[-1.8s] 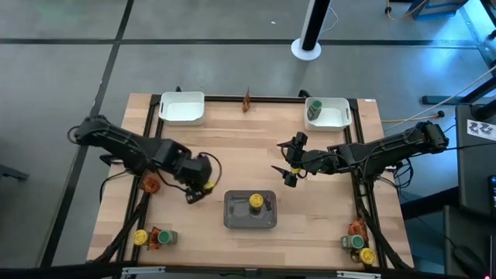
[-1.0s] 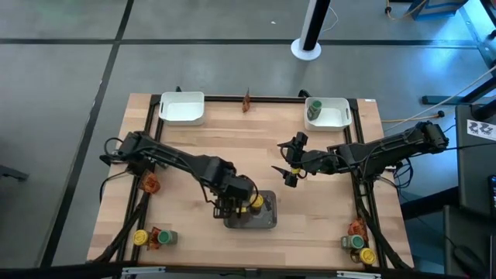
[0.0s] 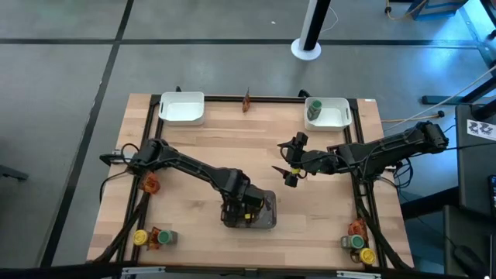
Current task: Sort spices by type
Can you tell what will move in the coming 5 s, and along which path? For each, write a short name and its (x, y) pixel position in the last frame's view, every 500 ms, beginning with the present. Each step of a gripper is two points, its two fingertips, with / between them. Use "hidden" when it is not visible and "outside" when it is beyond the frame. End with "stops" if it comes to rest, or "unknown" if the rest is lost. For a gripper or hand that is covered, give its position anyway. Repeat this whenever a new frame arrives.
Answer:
robot's left gripper: (235, 192)/(233, 204) (236, 191)/(235, 205) (238, 190)/(236, 204) (224, 175)/(225, 190) (199, 150)/(204, 165) (193, 146)/(197, 160) (187, 144)/(192, 157) (175, 141)/(182, 154) (163, 141)/(170, 153) (157, 147)/(163, 158) (156, 147)/(162, 158)

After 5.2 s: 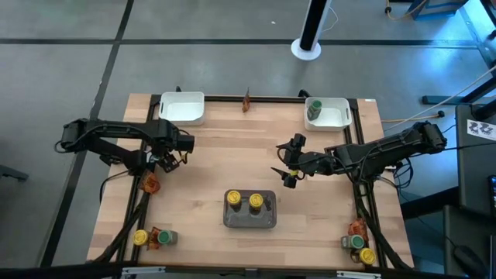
green-lidded spice jar: (161, 158) hidden hidden hidden hidden hidden hidden hidden hidden hidden (197, 105)
robot's left gripper: (157, 147)/(163, 158) (148, 149)/(154, 161) (152, 149)/(157, 161) (155, 151)/(158, 160) (160, 150)/(164, 160) (163, 151)/(166, 159) (177, 141)/(181, 149) (183, 116)/(189, 122) (181, 102)/(189, 107) (189, 99)/(197, 102) (192, 102)/(200, 105)

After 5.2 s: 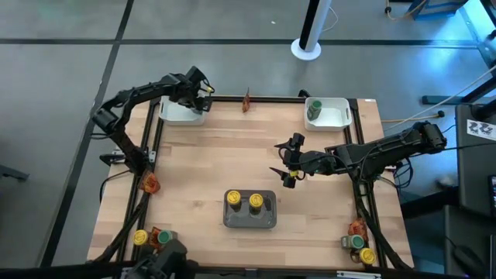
robot's left gripper: (193, 104)/(201, 106) (193, 103)/(201, 106) (193, 102)/(202, 104) (191, 101)/(201, 105) (188, 100)/(198, 105) (197, 115)/(205, 125) (204, 145)/(208, 157) (203, 157)/(206, 170) (202, 161)/(205, 174) (200, 167)/(202, 180) (196, 167)/(199, 180)
robot's right gripper: (270, 167)/(275, 147) (270, 167)/(275, 147) (270, 167)/(275, 147) (270, 167)/(275, 147) (270, 167)/(275, 147) (270, 167)/(275, 147) (270, 167)/(275, 147) (269, 168)/(274, 148) (275, 180)/(275, 159) stops

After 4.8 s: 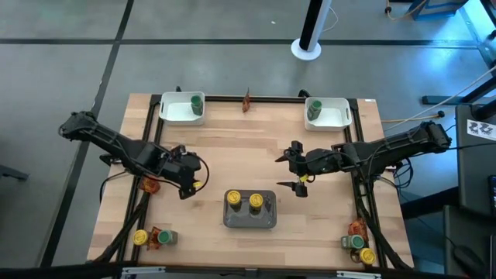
robot's left gripper: (197, 167)/(200, 180) (196, 158)/(201, 170) (187, 104)/(198, 111) (193, 96)/(204, 102) (190, 96)/(202, 102) (193, 96)/(203, 101) (194, 97)/(202, 100) (191, 91)/(200, 95) (209, 92)/(216, 98) (242, 124)/(246, 133) (248, 143)/(249, 152)
robot's right gripper: (277, 183)/(276, 162) (275, 181)/(275, 160) (273, 175)/(275, 154) stops

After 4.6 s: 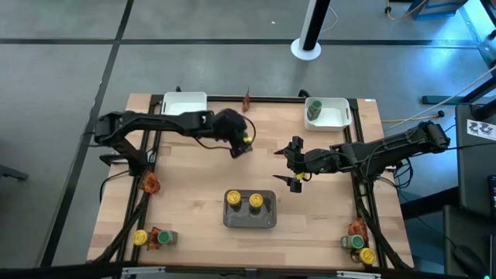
robot's left gripper: (245, 131)/(248, 140) (248, 144)/(249, 153) (248, 144)/(249, 154) (248, 146)/(249, 156) (249, 144)/(252, 154) (232, 138)/(234, 149) (217, 134)/(219, 147) stops
robot's right gripper: (273, 175)/(275, 154) (273, 173)/(275, 152) (273, 173)/(275, 152) (272, 173)/(275, 152) (272, 173)/(275, 152) (268, 170)/(273, 149) (251, 157)/(259, 139) (240, 157)/(246, 141) (239, 158)/(245, 142) (238, 157)/(243, 143) (240, 153)/(244, 144)

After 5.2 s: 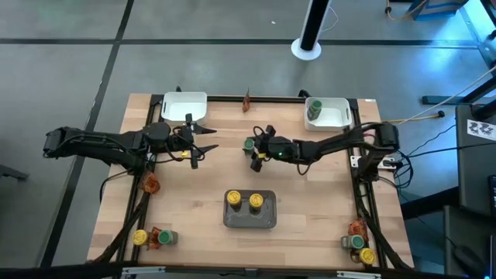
green-lidded spice jar: (250, 147) (281, 124) (308, 117) hidden hidden hidden hidden hidden hidden hidden hidden
robot's right gripper: (243, 147)/(248, 138) (273, 123)/(281, 115) (302, 112)/(312, 106) (312, 108)/(322, 104) (313, 109)/(323, 106) (314, 109)/(324, 108) (315, 105)/(325, 104) (310, 108)/(319, 108) (308, 111)/(319, 111) (306, 108)/(320, 107) (303, 104)/(316, 98)

